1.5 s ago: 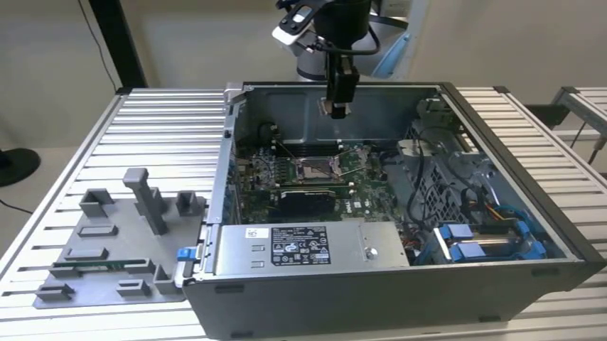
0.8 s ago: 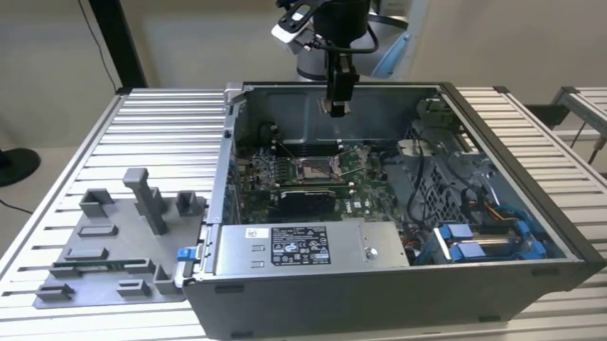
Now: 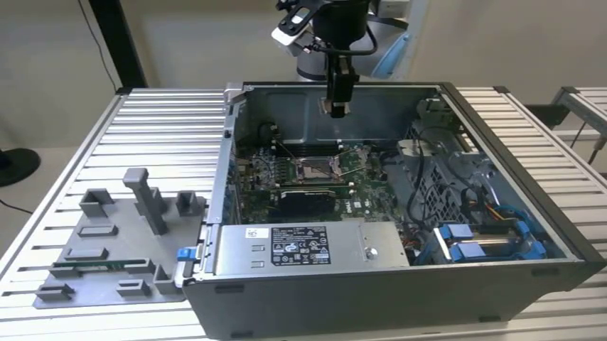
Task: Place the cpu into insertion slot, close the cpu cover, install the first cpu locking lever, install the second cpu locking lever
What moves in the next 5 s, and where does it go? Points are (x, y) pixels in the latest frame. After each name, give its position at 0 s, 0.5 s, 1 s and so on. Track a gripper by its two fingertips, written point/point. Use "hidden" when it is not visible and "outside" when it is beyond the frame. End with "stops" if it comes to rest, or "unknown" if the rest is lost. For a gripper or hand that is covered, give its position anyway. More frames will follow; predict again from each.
silver CPU chip: (335, 107) (334, 110) (333, 113) (333, 116) (332, 118) (331, 120) (330, 122) (330, 124) (330, 126) (329, 129) (327, 131)
gripper: (335, 109)/(335, 109) (334, 112)/(334, 112) (332, 115)/(332, 115) (332, 118)/(332, 118) (331, 120)/(331, 120) (331, 122)/(331, 122) (331, 124)/(331, 124) (330, 126)/(330, 126) (330, 128)/(330, 128) (330, 129)/(330, 129) (327, 132)/(327, 132)

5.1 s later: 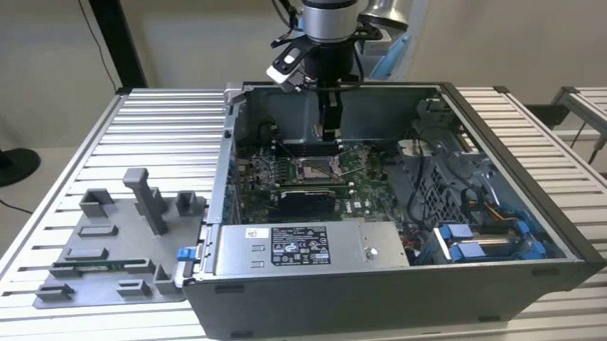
silver CPU chip: (327, 132) (325, 135) (324, 137) (322, 139) (322, 142) (321, 143) stops
gripper: (327, 132)/(327, 132) (325, 135)/(325, 135) (323, 138)/(323, 138) (323, 141)/(323, 141) (322, 144)/(322, 144) (322, 146)/(322, 146) stops

